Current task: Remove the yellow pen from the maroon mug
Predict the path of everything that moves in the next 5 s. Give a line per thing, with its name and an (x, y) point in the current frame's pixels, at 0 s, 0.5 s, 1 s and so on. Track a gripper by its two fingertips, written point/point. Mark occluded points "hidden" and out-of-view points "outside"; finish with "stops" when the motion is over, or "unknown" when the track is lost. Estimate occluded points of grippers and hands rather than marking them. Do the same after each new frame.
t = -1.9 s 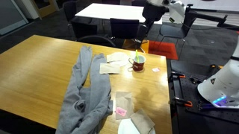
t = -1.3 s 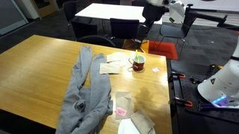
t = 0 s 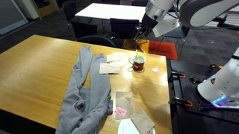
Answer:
yellow pen: (138, 58) (138, 58) (138, 58) (138, 58) (138, 58) (138, 58) (138, 58) (137, 57) (136, 55) (137, 53) (144, 52)
gripper: (144, 36)/(134, 41) (144, 40)/(133, 44) (143, 43)/(132, 47) (140, 46)/(130, 50) (139, 49)/(129, 53) (140, 50)/(131, 54) (138, 52)/(133, 54) (136, 53)/(135, 53) (135, 51)/(134, 52) (134, 45)/(132, 45) (138, 43)/(136, 43)

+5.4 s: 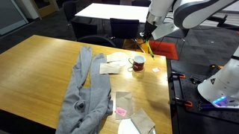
yellow pen: (150, 50) (158, 50) (163, 54) (163, 58) (159, 61) (159, 66) (159, 69) (156, 70) (152, 70) (150, 69) (149, 69)
gripper: (146, 41)/(144, 42) (154, 41)/(153, 41) (160, 46)/(158, 46) (162, 50)/(160, 50) (158, 54)/(156, 54) (158, 59)/(157, 59) (159, 62)/(158, 62) (156, 62)/(155, 62) (155, 60)/(151, 60) (156, 58)/(146, 57) (156, 53)/(145, 51)

